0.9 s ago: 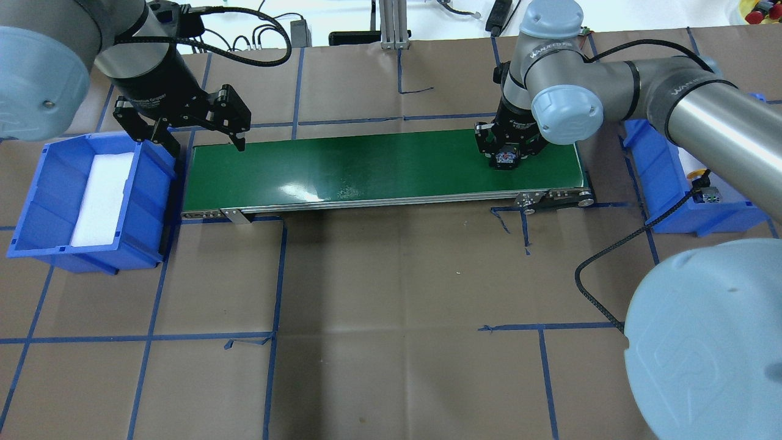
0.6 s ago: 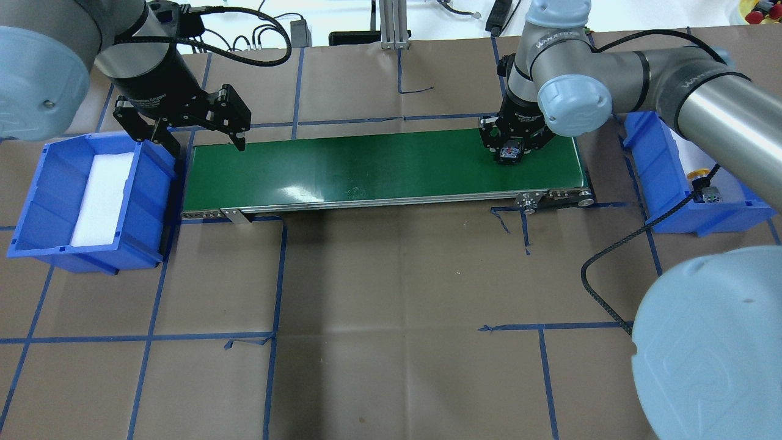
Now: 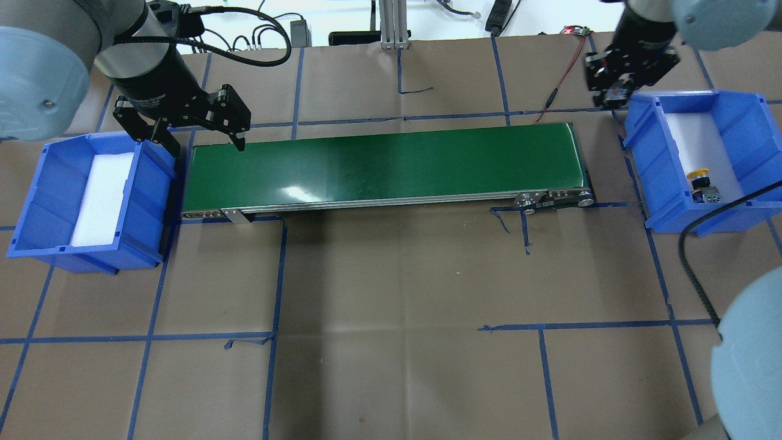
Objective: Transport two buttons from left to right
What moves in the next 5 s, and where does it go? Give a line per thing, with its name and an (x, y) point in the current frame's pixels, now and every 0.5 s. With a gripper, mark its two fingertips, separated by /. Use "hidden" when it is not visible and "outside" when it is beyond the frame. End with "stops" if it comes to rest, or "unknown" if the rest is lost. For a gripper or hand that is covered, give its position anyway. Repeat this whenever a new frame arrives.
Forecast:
red-capped push button: (617, 92) (728, 77) (740, 89) (713, 126) (700, 135) (694, 138) (688, 142) stops
robot's right gripper: (582, 107)/(605, 106) (720, 89)/(743, 84) (736, 107)/(756, 101) (709, 137)/(728, 133) (692, 150)/(710, 147) (682, 151)/(700, 147) (673, 149)/(701, 143) (685, 128)/(728, 118) (686, 107)/(733, 95) (625, 101)/(681, 101) (545, 131)/(607, 137)

